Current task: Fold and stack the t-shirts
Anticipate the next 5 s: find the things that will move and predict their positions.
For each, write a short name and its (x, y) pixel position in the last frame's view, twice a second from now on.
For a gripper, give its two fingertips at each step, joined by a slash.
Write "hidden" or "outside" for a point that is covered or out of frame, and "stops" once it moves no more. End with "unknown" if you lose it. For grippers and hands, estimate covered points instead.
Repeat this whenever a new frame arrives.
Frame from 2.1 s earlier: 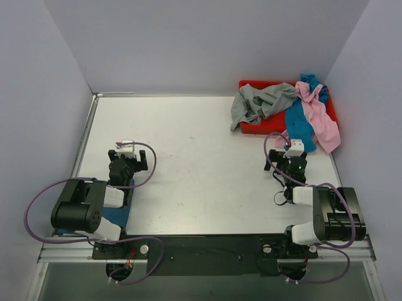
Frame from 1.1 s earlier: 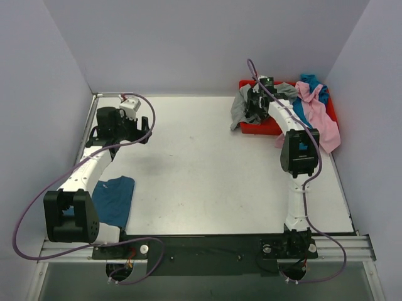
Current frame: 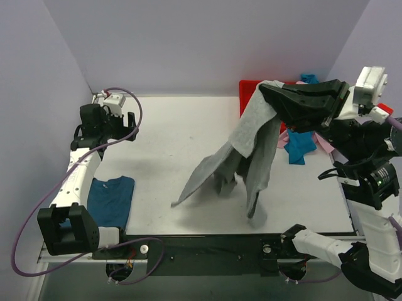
grey t-shirt: (244, 152) (211, 190) (203, 183) (206, 175) (213, 143) (218, 129) (206, 142) (194, 156) (192, 159) (191, 158) (191, 152)
robot's left gripper: (120, 125)/(138, 129) (143, 127)/(156, 134) (173, 176)/(178, 185) (180, 177)/(180, 177) (142, 113)/(142, 113) (126, 113)/(126, 113) (134, 116)/(134, 116) (135, 112)/(150, 123) (135, 152)/(147, 165) (135, 164)/(147, 177) (158, 185)/(163, 201)
robot's right gripper: (258, 81)/(260, 78) (214, 91)/(216, 90) (232, 118)/(233, 118) (233, 118)/(235, 118) (258, 83)/(260, 83) (290, 101)/(292, 100) (253, 66)/(255, 66) (227, 115)/(246, 112) (225, 199)/(241, 194) (222, 212)/(223, 212) (241, 169)/(243, 169)

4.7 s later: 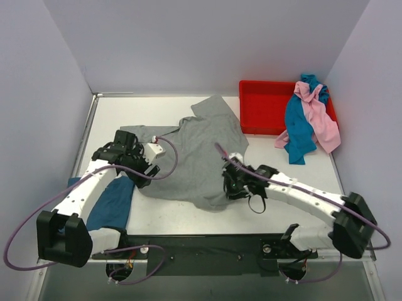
grey t-shirt: (190, 157) (192, 149) (198, 154) (204, 159) (200, 132) (193, 98) (195, 136) (196, 152) (196, 152) (200, 137) (188, 139)
robot's left gripper: (140, 170)/(150, 184) (160, 184)/(165, 199) (151, 152)/(151, 152) (144, 145)/(144, 145) (135, 89)/(135, 89) (116, 68)/(116, 68) (155, 154)/(160, 166) (160, 177)/(162, 188) (164, 199)/(164, 207) (129, 151)/(129, 151) (98, 114)/(98, 114)
robot's right gripper: (228, 196)/(229, 196) (243, 170)/(245, 170) (253, 159)/(255, 159) (274, 160)/(276, 159) (243, 95)/(244, 94) (258, 69)/(260, 68) (246, 135)/(248, 135) (251, 137)/(253, 136) (253, 140)/(255, 139) (264, 147)/(266, 147) (264, 135)/(266, 135)

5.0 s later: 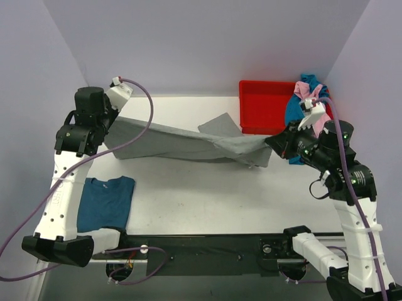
grey t-shirt: (190, 142) (165, 106) (152, 74) (166, 115) (175, 151) (175, 155) (175, 154) (176, 152) (177, 151) stops
robot's left gripper: (100, 115)/(100, 115) (63, 46)/(63, 46) (38, 29)/(38, 29) (87, 126)/(87, 126) (100, 176)/(100, 176) (103, 162)/(103, 162) (103, 159)/(104, 159) (94, 140)/(104, 145) (137, 167)/(141, 175) (140, 175)/(144, 182) (170, 157)/(173, 166)
robot's right gripper: (265, 138)/(267, 137) (226, 53)/(227, 53) (236, 31)/(237, 32) (233, 140)/(234, 140) (230, 182)/(232, 182) (228, 164)/(230, 164) (227, 159)/(229, 159) (228, 156)/(239, 155) (230, 179)/(234, 178) (244, 179)/(246, 180) (248, 170)/(259, 171)

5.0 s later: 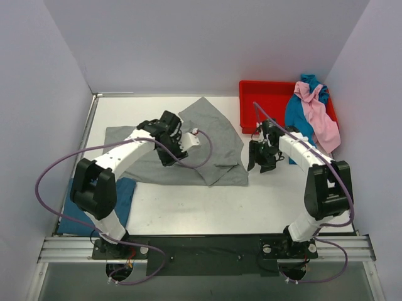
robot's left gripper: (169, 157)/(172, 165) (196, 165)/(199, 173) (197, 162)/(197, 162) (205, 163)/(206, 169) (204, 169)/(204, 169) (199, 161)/(199, 161) (195, 154)/(196, 158) (206, 146)/(206, 146) (204, 158)/(204, 158) (203, 146)/(205, 149) (175, 143)/(179, 149)
robot's right gripper: (248, 170)/(259, 172) (232, 157)/(238, 158) (234, 154)/(236, 155) (232, 150)/(233, 151) (232, 151)/(238, 152) (235, 166)/(237, 166) (237, 172)/(239, 173) (228, 149)/(230, 149) (226, 143)/(228, 143) (231, 141)/(236, 142) (241, 168)/(252, 170)

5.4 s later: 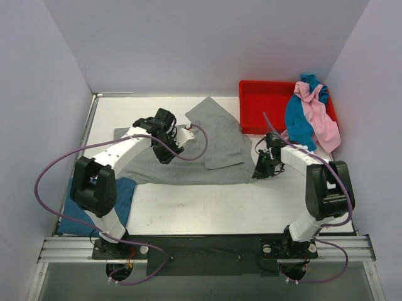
grey t-shirt: (190, 150) (211, 162) (215, 167) (214, 179) (215, 185) (215, 185) (215, 185) (215, 185) (215, 185) (213, 187) (211, 188)
robot's left gripper: (166, 157)/(169, 163) (160, 185)/(161, 192) (149, 192)/(149, 192) (143, 214)/(143, 214) (140, 196)/(143, 209) (132, 151)/(141, 158) (128, 156)/(135, 162) (133, 155)/(139, 161) (139, 162)/(139, 162) (137, 158)/(137, 158) (134, 152)/(144, 162)
robot's right gripper: (253, 177)/(255, 178) (286, 189)/(287, 190) (285, 192)/(286, 193) (281, 203)/(282, 204) (280, 167)/(297, 175) (252, 139)/(263, 139) (248, 145)/(257, 145) (251, 144)/(253, 144) (249, 142)/(251, 142) (256, 153)/(258, 153) (255, 159)/(257, 160)

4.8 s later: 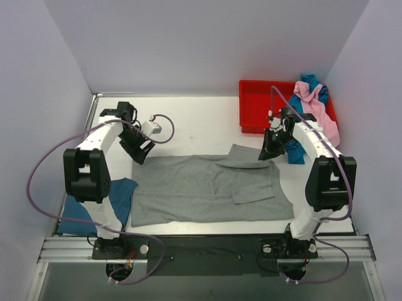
grey t-shirt: (211, 188) (211, 188) (211, 188) (211, 188) (211, 188) (212, 192) (211, 188) (218, 195) stops
robot's left gripper: (133, 153)/(142, 163) (135, 155)/(141, 162) (138, 160)/(141, 163) (136, 147)/(142, 154) (140, 162)/(140, 162) (138, 169)/(138, 169) (135, 161)/(135, 161) (135, 184)/(135, 184) (137, 186)/(137, 186) stops
robot's right gripper: (259, 159)/(260, 160) (256, 159)/(257, 159) (255, 159)/(257, 159) (255, 158)/(256, 159) (256, 158)/(258, 159) (271, 171)/(272, 172) (278, 157)/(280, 158) (276, 184)/(277, 185) (276, 186)/(283, 191) (269, 169)/(276, 171) (264, 161)/(271, 164)

